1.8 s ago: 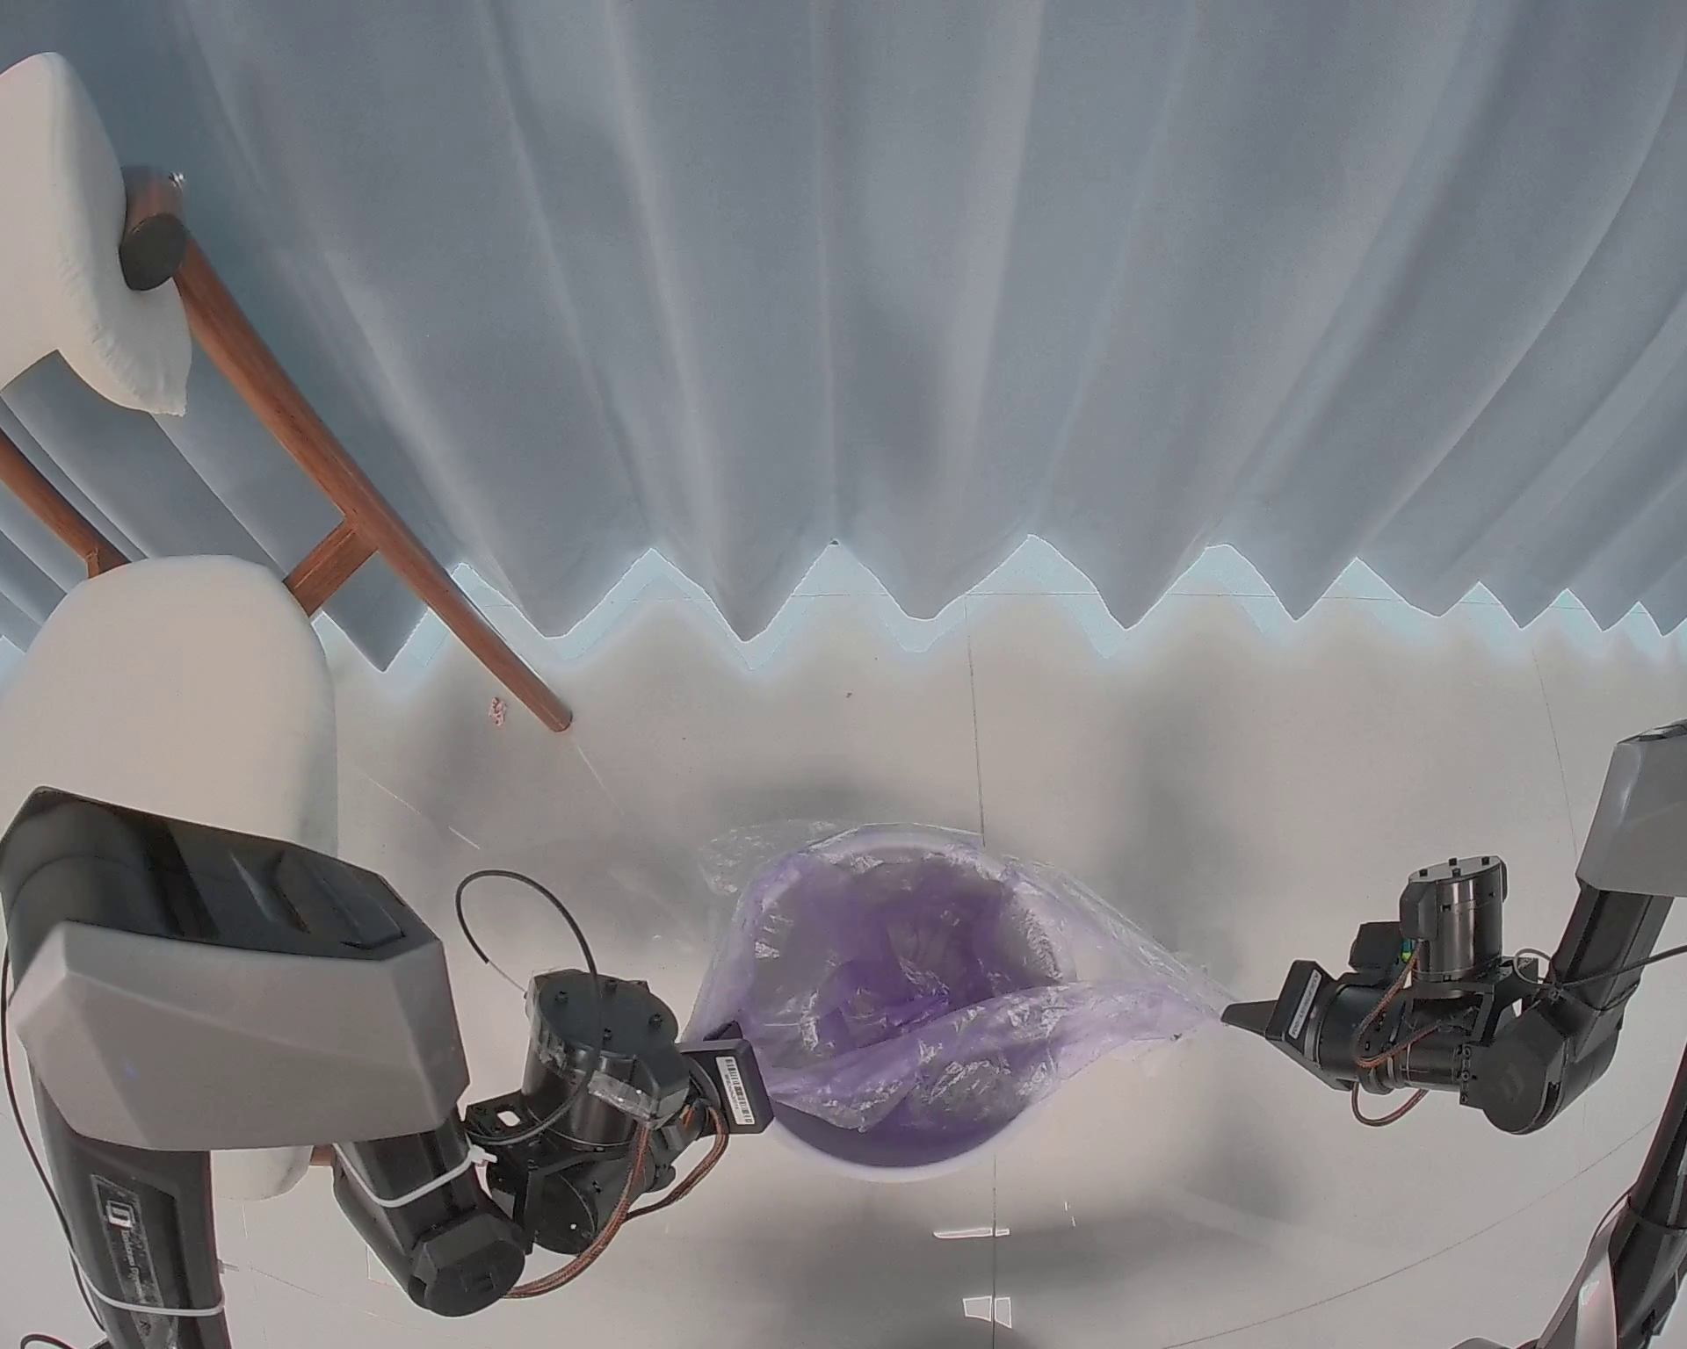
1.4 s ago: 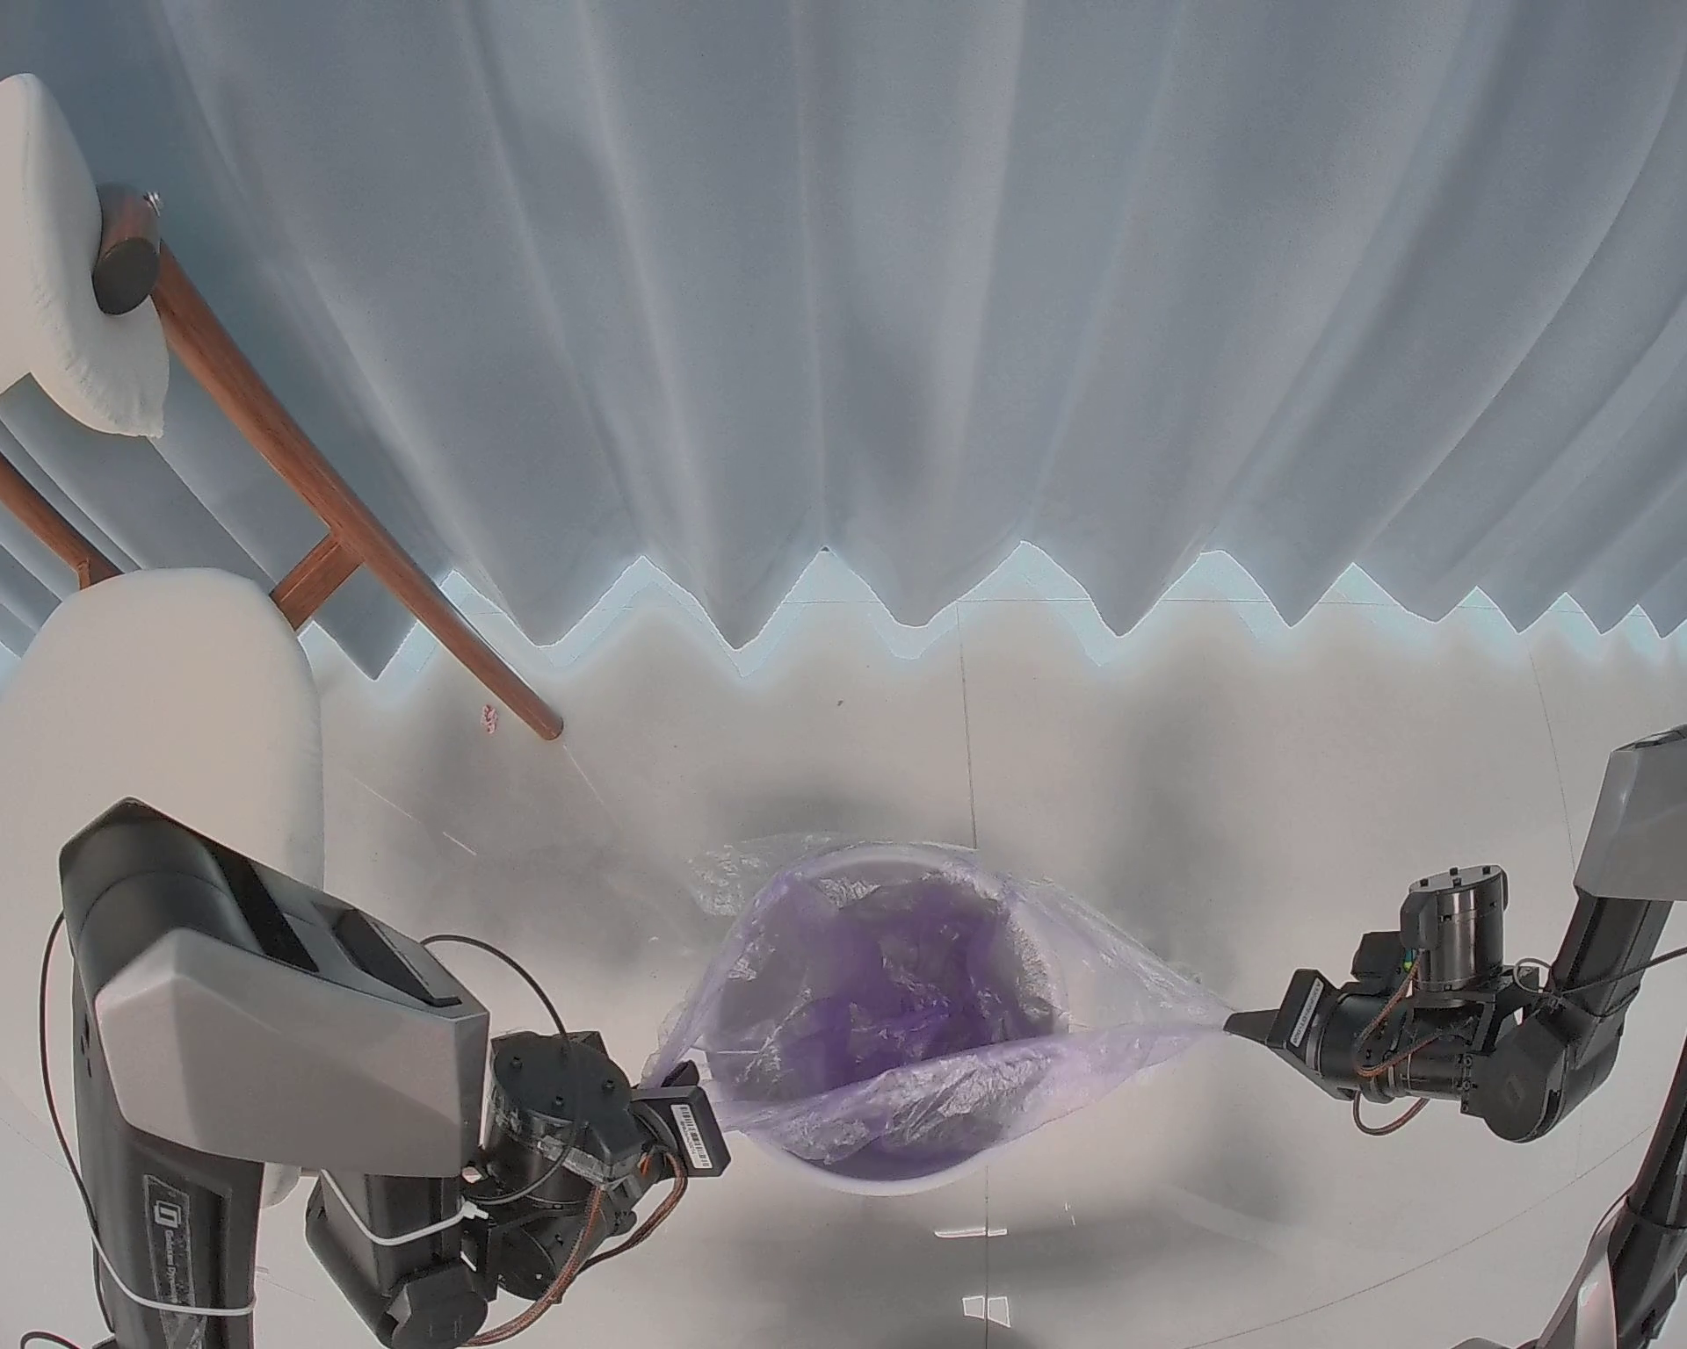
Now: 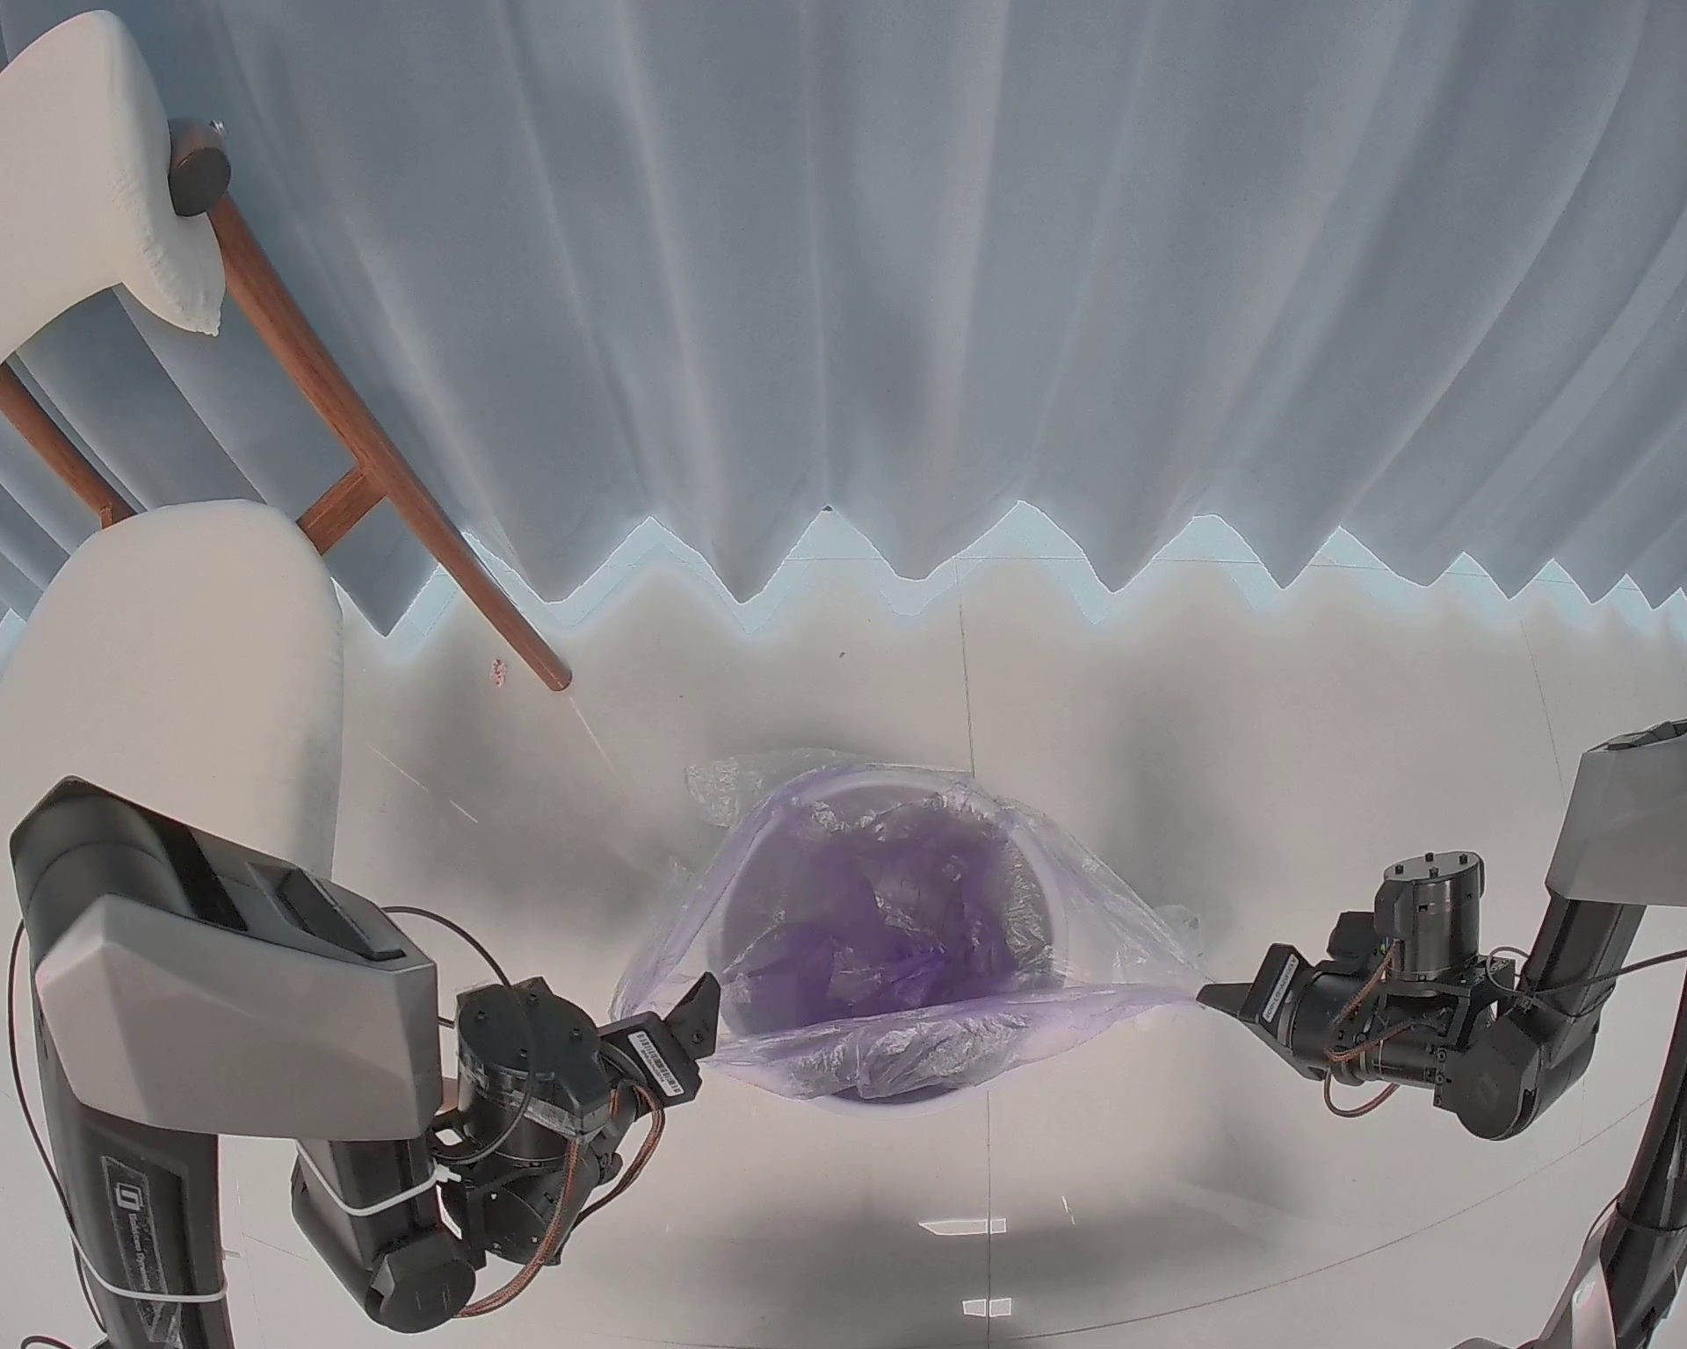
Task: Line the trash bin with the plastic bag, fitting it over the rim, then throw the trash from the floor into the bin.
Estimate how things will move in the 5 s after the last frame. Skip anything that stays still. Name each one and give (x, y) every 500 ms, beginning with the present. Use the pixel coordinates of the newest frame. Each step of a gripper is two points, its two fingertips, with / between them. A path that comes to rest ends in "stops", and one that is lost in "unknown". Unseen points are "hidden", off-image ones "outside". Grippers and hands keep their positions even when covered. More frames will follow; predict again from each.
robot's left gripper: (590, 1027)/(707, 988) (573, 1046)/(647, 957) (598, 943)/(577, 792) (753, 1001)/(784, 853) (831, 1037)/(882, 906) (818, 1069)/(879, 945) (815, 1090)/(891, 964) (815, 1073)/(900, 946) (785, 1073)/(888, 965) (839, 1023)/(863, 999) (801, 1027)/(807, 1022)
robot's right gripper: (1206, 1003)/(1210, 1006) (1203, 995)/(1207, 1007) (1208, 989)/(1251, 1082) (1229, 1028)/(1270, 1121) (1248, 1012)/(1280, 1117) (1245, 1019)/(1279, 1123) (1245, 1020)/(1279, 1122) (1244, 1011)/(1279, 1113) (1241, 1019)/(1276, 1119) (1236, 1018)/(1271, 1117) (1234, 990)/(1265, 1091)

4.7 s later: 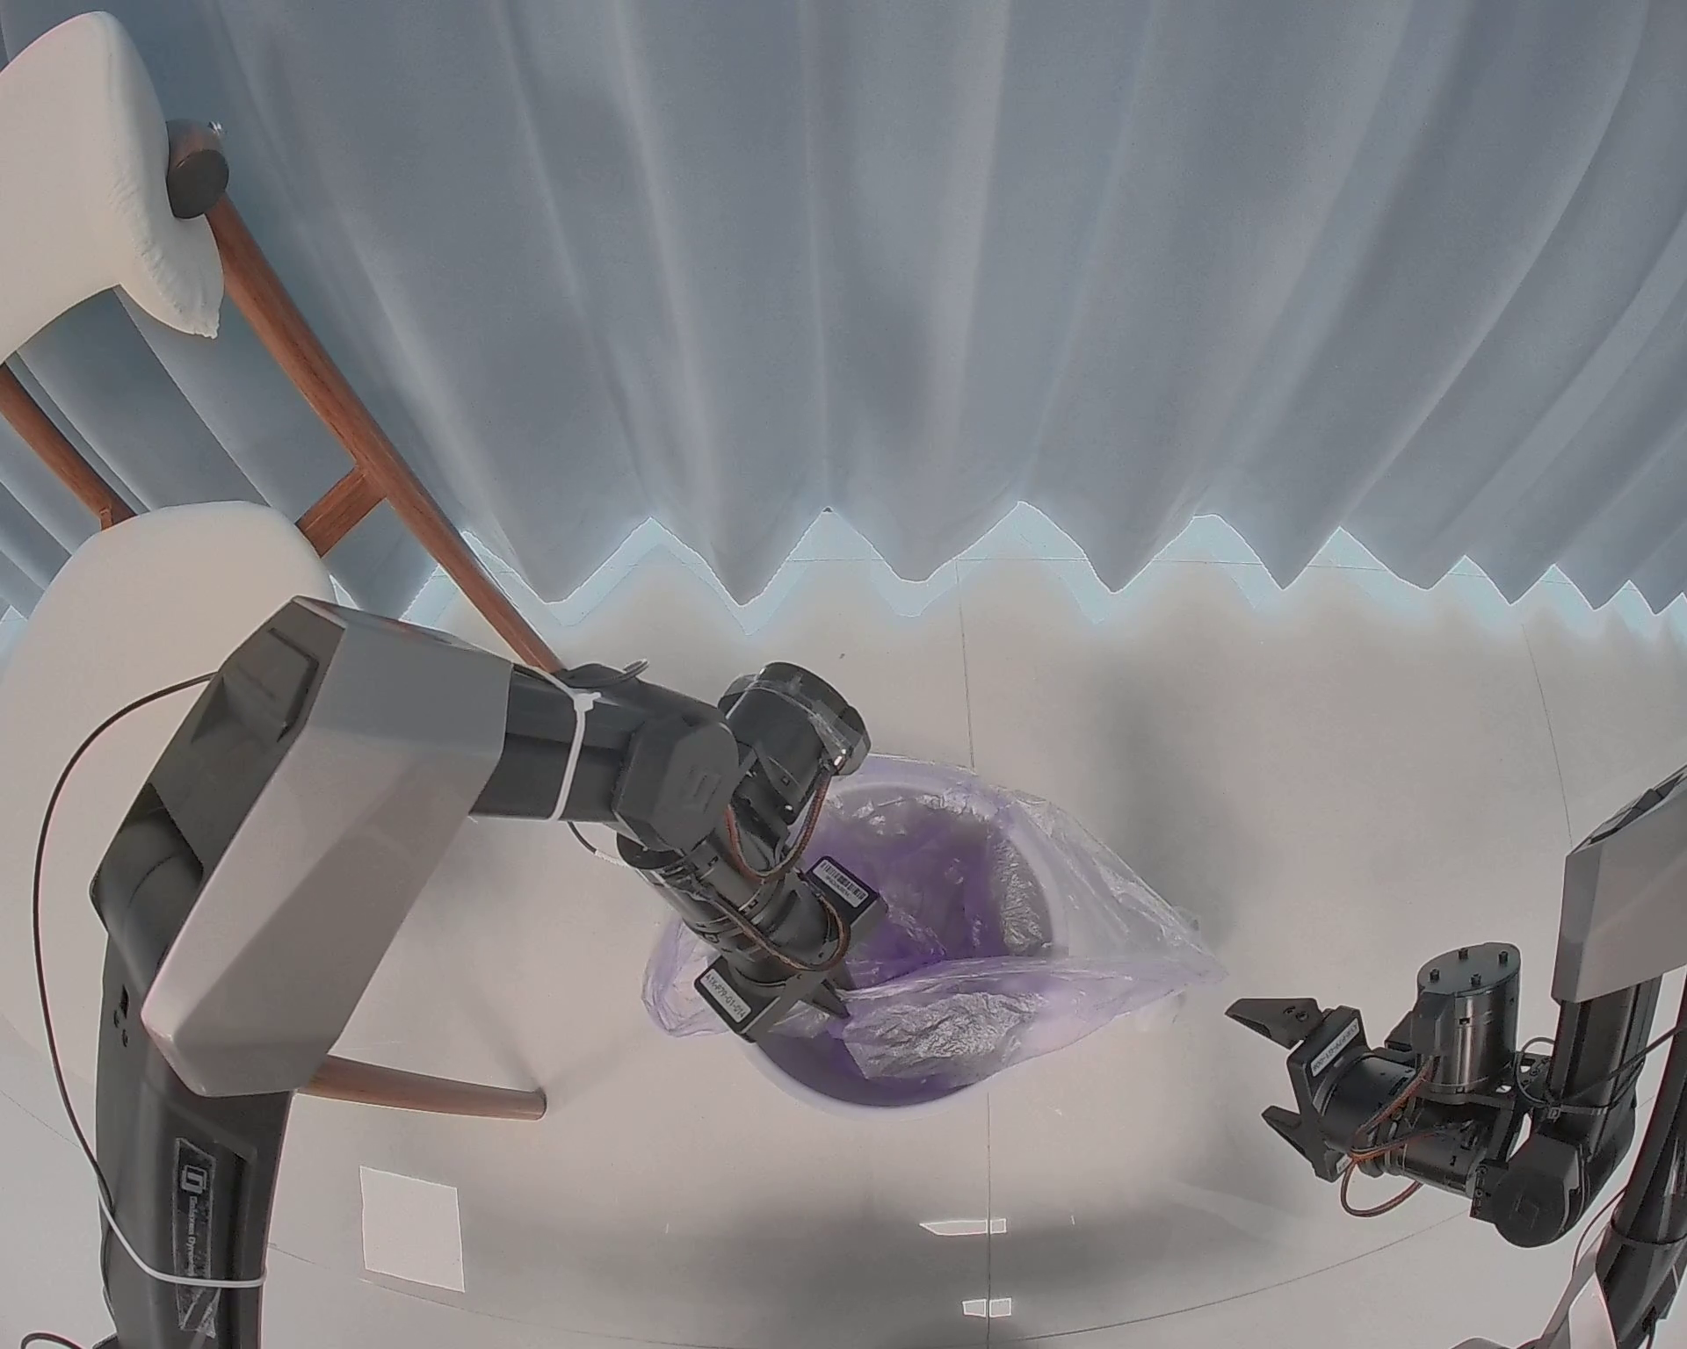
purple plastic bag: (904, 930) (878, 925) (876, 940) (871, 950) (883, 964) (904, 984) (900, 989) (890, 975) (887, 966) stops
robot's left gripper: (848, 1011)/(853, 1006) (781, 1034)/(788, 1029) (758, 1077)/(766, 1074) (744, 1098)/(752, 1095) (730, 1112)/(738, 1110) (682, 1150)/(690, 1149) (649, 1171)/(656, 1172) (623, 1142)/(630, 1143) (655, 1112)/(669, 1112) (585, 1113)/(716, 1118) (565, 1067)/(710, 1075)
robot's right gripper: (1235, 1021)/(1271, 1120) (1189, 999)/(1223, 1097) (1074, 1030)/(1105, 1143) (997, 903)/(1043, 1053) (1021, 1050)/(1025, 1057) (1074, 1136)/(1079, 1139) (1072, 1165)/(1079, 1166) (1046, 1131)/(1052, 1132) (1050, 1120)/(1057, 1122) (1015, 1128)/(1129, 1153) (1053, 1120)/(1163, 1144)

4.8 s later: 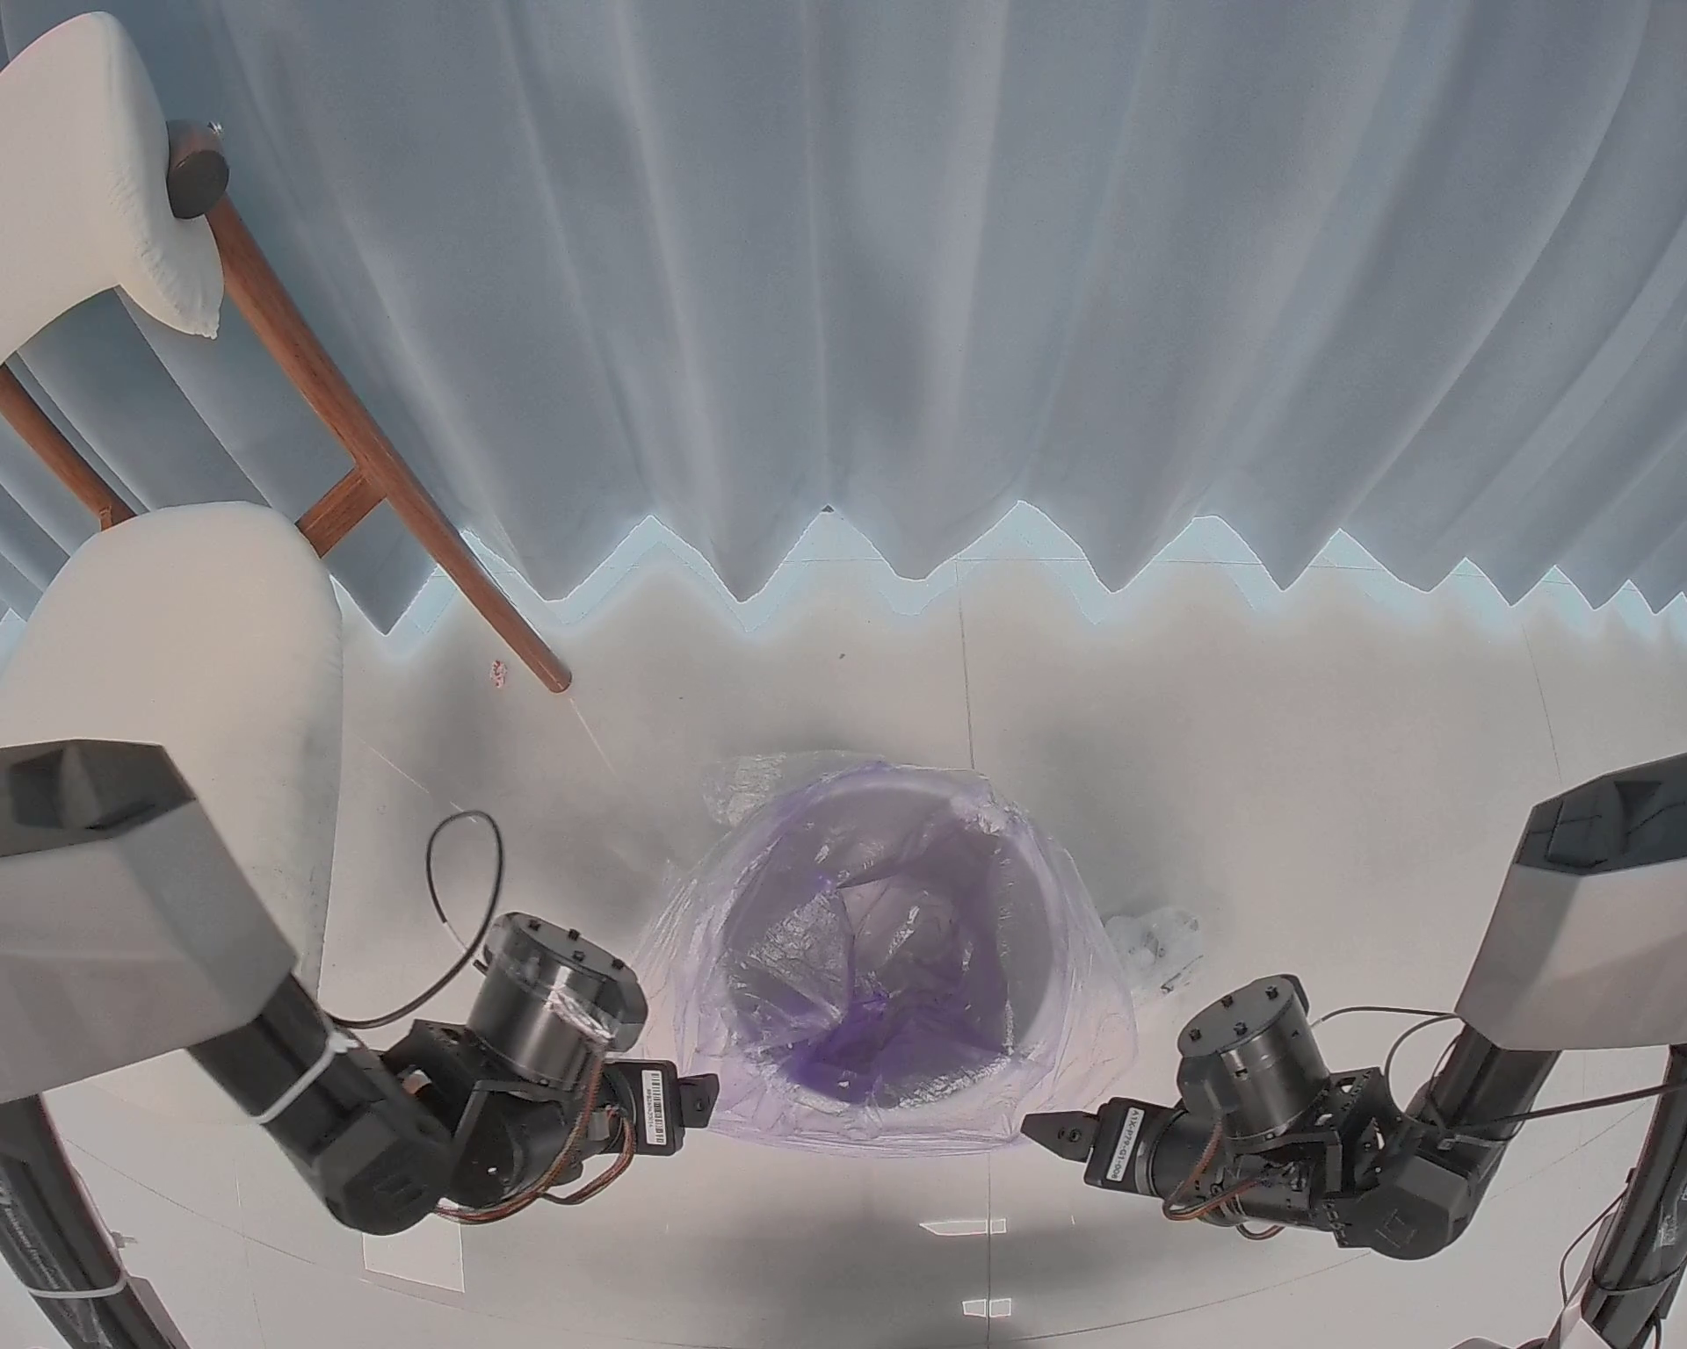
purple plastic bag: (883, 962) (883, 957) (880, 935) (878, 854) (877, 843) (874, 842) stops
round trash bin: (888, 938) (888, 934) (888, 912) (886, 830) (886, 819) stops
robot's left gripper: (569, 1081)/(708, 1088) (508, 1047)/(641, 1062) (406, 1030)/(509, 1050) (352, 1048)/(449, 1068) (315, 1083)/(411, 1099) (278, 1075)/(369, 1076) (270, 1066)/(372, 1079) (276, 1056)/(374, 1070) (345, 999)/(441, 1028) (443, 911)/(554, 942) (302, 831)/(408, 839)
robot's right gripper: (1037, 1131)/(1150, 1154) (1139, 1025)/(1232, 1060) (1229, 813)/(1307, 854) (1181, 771)/(1271, 813) (1124, 816)/(1210, 851) (1088, 881)/(1173, 908) (1104, 897)/(1110, 899) (1129, 927)/(1134, 928) (1208, 924)/(1213, 926) (1144, 913)/(1213, 929) (1017, 848)/(1128, 887)

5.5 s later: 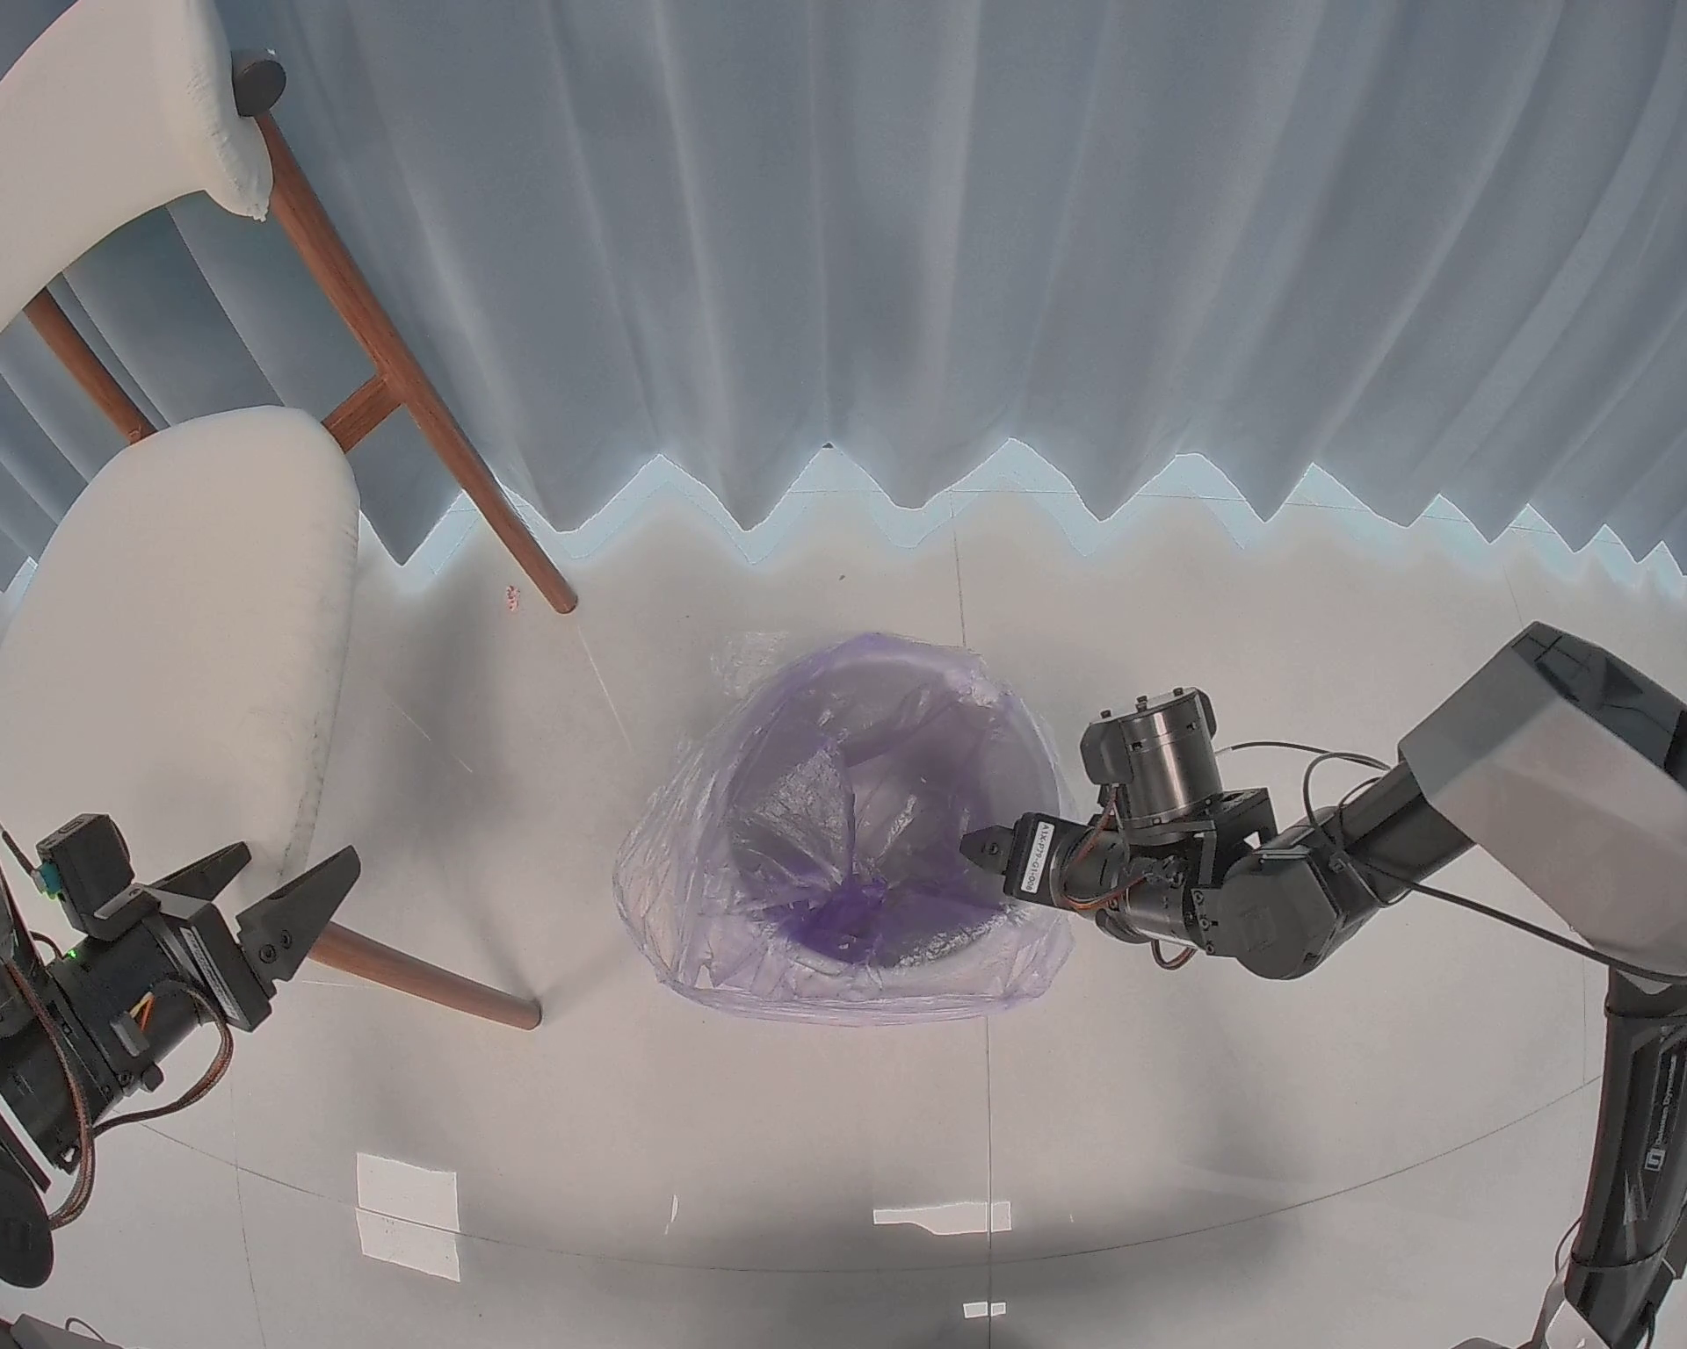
purple plastic bag: (862, 838) (862, 885) (923, 893) (944, 906) (962, 901) (962, 901) (962, 901) (962, 901) (961, 900) stops
round trash bin: (888, 814) (886, 854) (933, 854) (952, 872) (967, 864) stops
robot's left gripper: (245, 853)/(349, 860) (342, 864)/(443, 914) (369, 881)/(472, 935) (375, 890)/(479, 945) (422, 939)/(529, 1005) (514, 1034)/(616, 1075) (618, 1046)/(716, 1063) (701, 1000)/(793, 996) (751, 977)/(758, 976) (732, 968)/(736, 967) (722, 947)/(727, 946)
robot's right gripper: (974, 848)/(1089, 877) (1021, 872)/(1036, 875) (1060, 818)/(1075, 815) (1043, 813)/(1091, 801) (1045, 782)/(1146, 764) (1191, 716)/(1280, 739) (1333, 767)/(1408, 800) (1375, 786)/(1439, 822) (1365, 797)/(1430, 831) (1358, 811)/(1425, 843) (1357, 833)/(1424, 862)

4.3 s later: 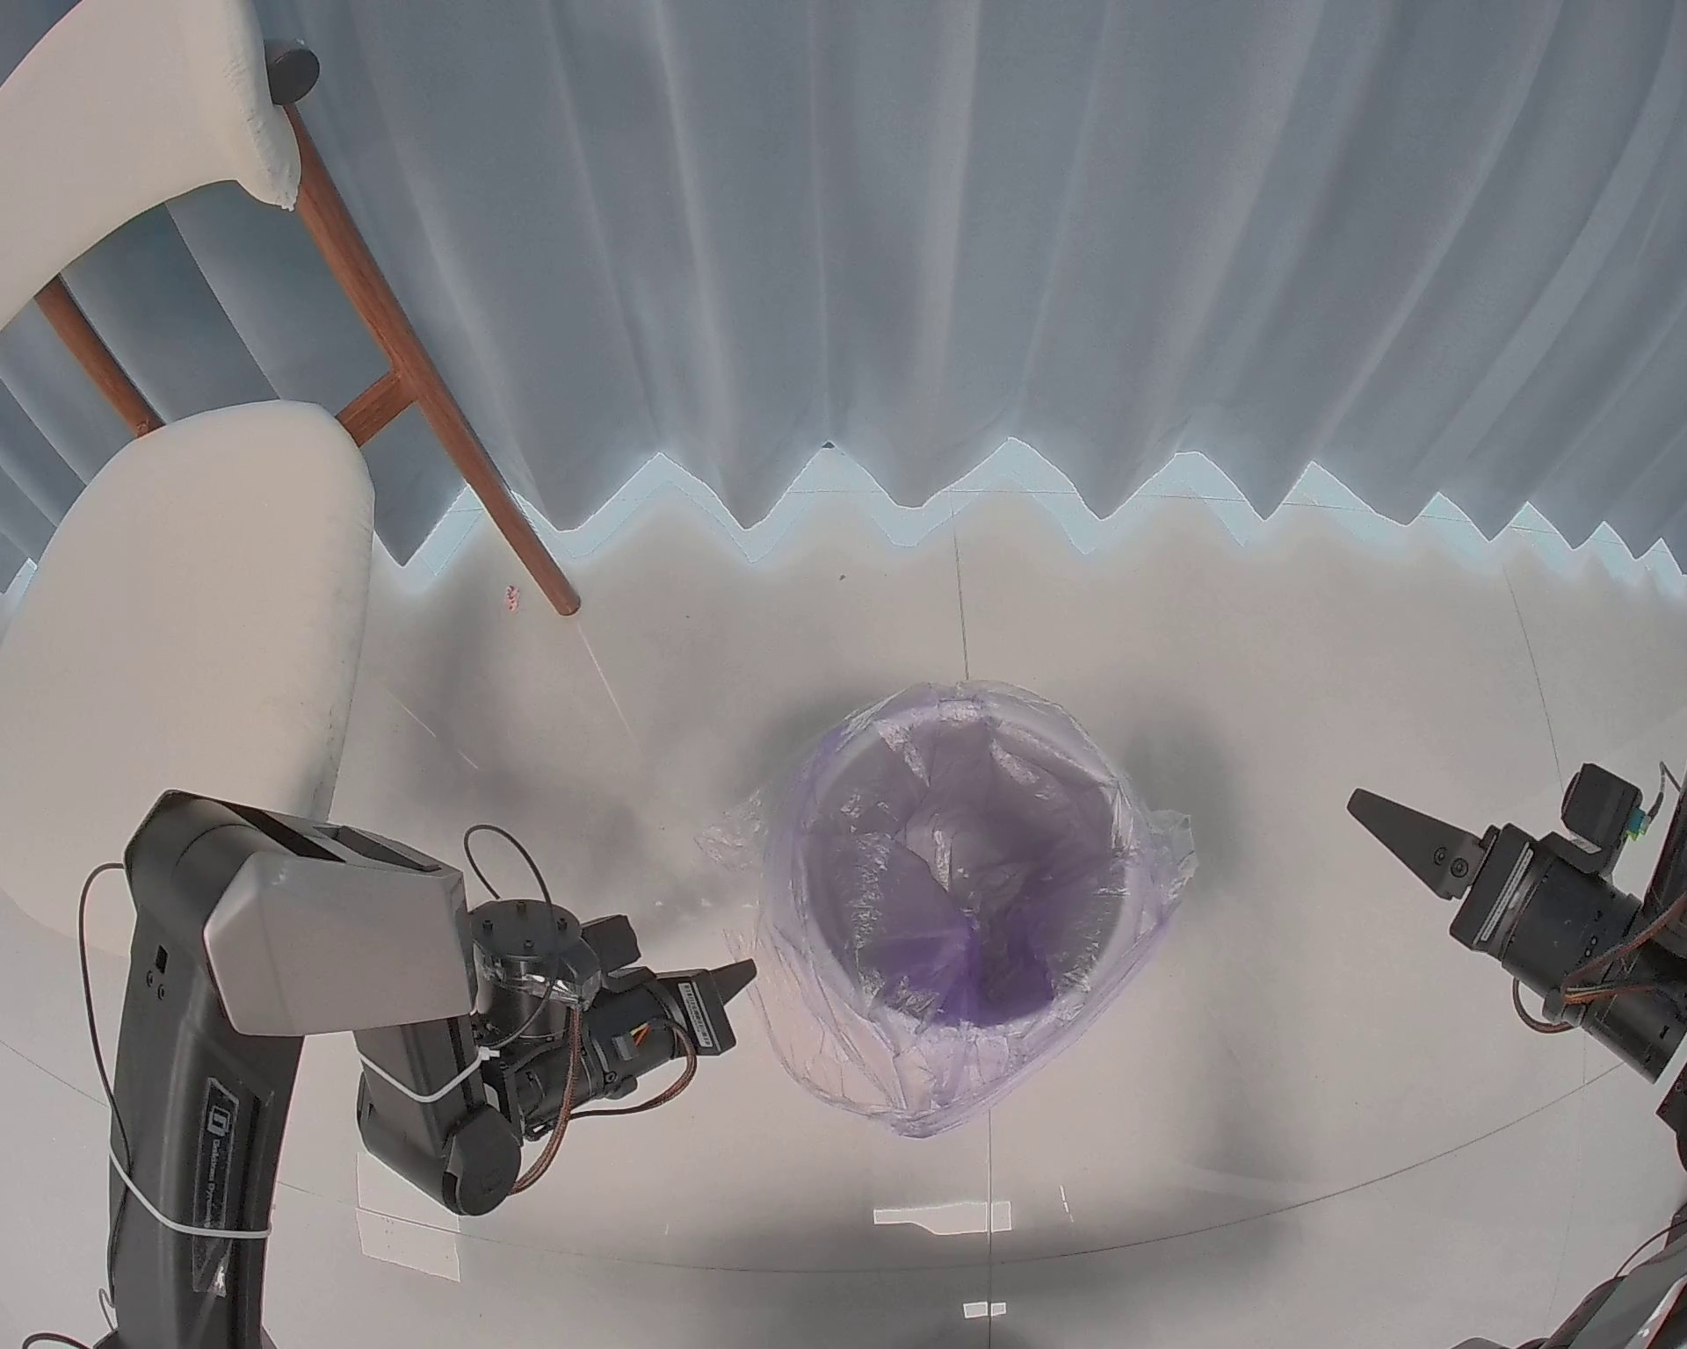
robot's left gripper: (746, 970)/(751, 970) (724, 962)/(729, 961) (725, 958)/(730, 957) (720, 946)/(756, 937) (618, 1023)/(727, 1002) (562, 894)/(674, 890) (393, 838)/(490, 859) (331, 799)/(418, 814) stops
robot's right gripper: (1360, 809)/(1426, 840) (1357, 821)/(1424, 852) (1360, 846)/(1429, 875) (1360, 865)/(1429, 891) (1346, 909)/(1421, 938) (1263, 912)/(1343, 954) (1183, 883)/(1255, 945) (1166, 895)/(1201, 926) (1174, 911)/(1178, 914) (1144, 918)/(1149, 918) (1133, 934)/(1139, 934)

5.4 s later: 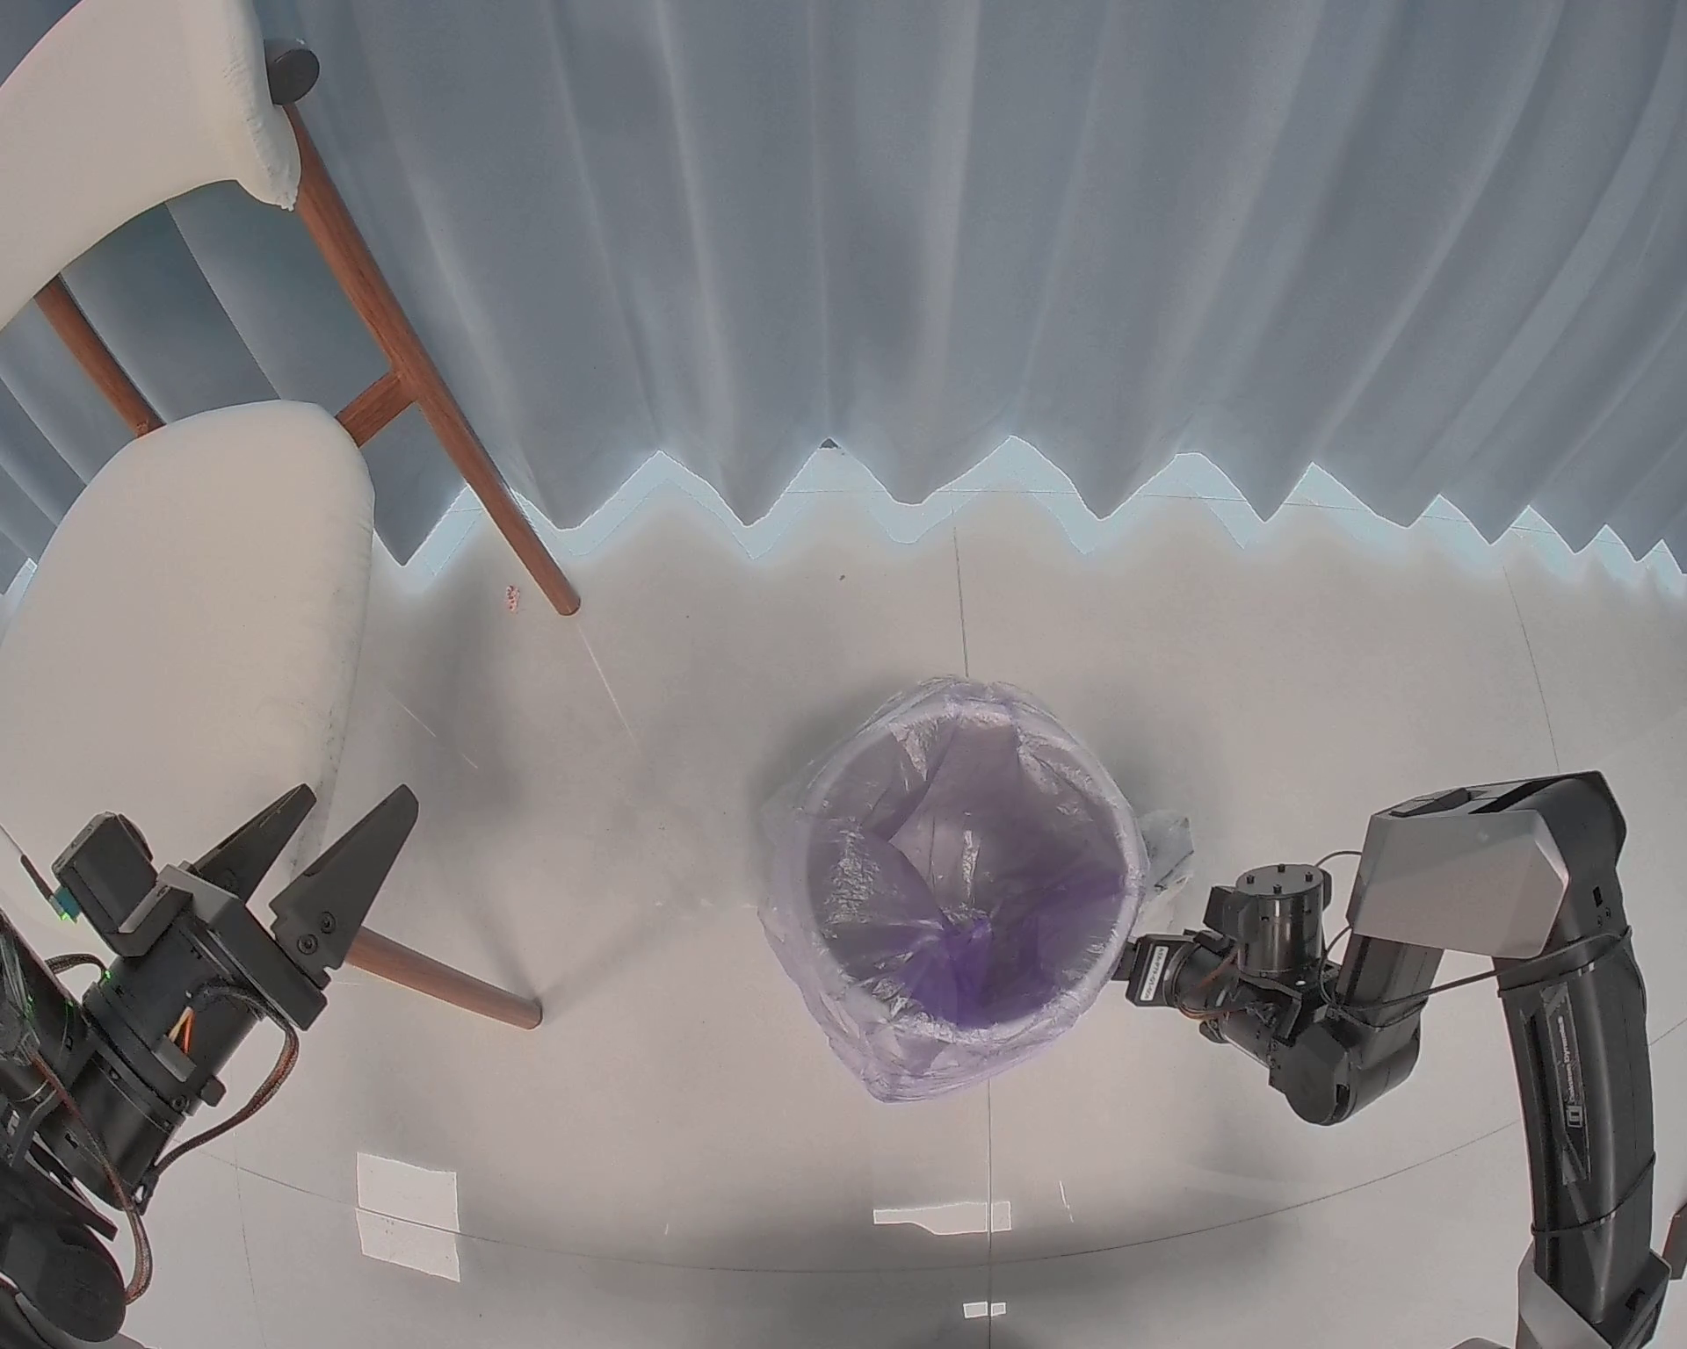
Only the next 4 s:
purple plastic bag: (954, 885) (954, 885) (954, 885) (954, 885) (954, 885) (956, 868) (967, 794) (938, 784) (933, 783)
round trash bin: (967, 867) (967, 867) (967, 867) (967, 867) (967, 867) (967, 843) (980, 770) (949, 762) (943, 762)
robot's left gripper: (310, 797)/(406, 805) (326, 824)/(428, 827) (319, 833)/(418, 833) (272, 838)/(370, 821) (239, 832)/(333, 806) stops
robot's right gripper: (1096, 940)/(1187, 944) (1165, 960)/(1251, 973) (1163, 845)/(1243, 878) (1100, 752)/(1200, 752) (1063, 813)/(1164, 793) (1091, 822)/(1105, 821) (1111, 795)/(1125, 801) (1072, 783)/(1092, 797) (1065, 731)/(1160, 804)

